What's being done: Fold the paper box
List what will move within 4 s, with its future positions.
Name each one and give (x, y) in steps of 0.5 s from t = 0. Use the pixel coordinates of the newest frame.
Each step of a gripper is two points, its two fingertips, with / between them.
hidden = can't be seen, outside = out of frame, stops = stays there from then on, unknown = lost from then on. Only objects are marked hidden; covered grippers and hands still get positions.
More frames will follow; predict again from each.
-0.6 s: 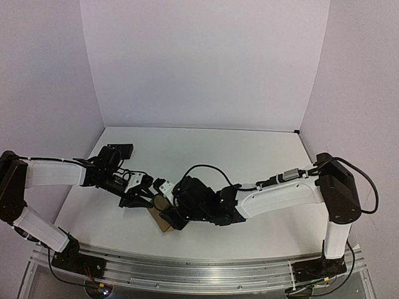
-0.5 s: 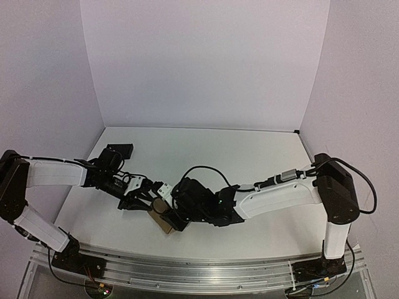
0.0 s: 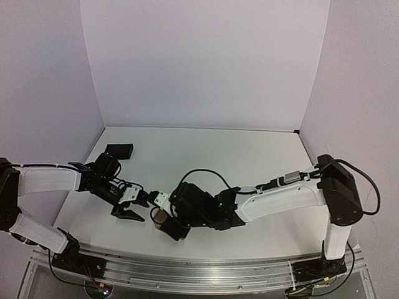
brown cardboard box: (171, 218) (175, 214) (178, 209) (182, 197) (182, 197) (182, 197) stops
robot's left gripper: (148, 207)/(144, 220) (154, 215)/(148, 231) (161, 211)/(159, 224) (167, 201)/(166, 214) (166, 196)/(167, 210) (166, 198)/(166, 210) (167, 196)/(167, 209) (167, 194)/(167, 208) (150, 174)/(155, 191)
robot's right gripper: (161, 227)/(173, 208) (195, 211)/(211, 215) (187, 204)/(196, 210) (190, 187)/(197, 192) (191, 191)/(200, 197) (191, 192)/(200, 197) (191, 192)/(202, 197) (189, 191)/(204, 197) (215, 144)/(236, 151)

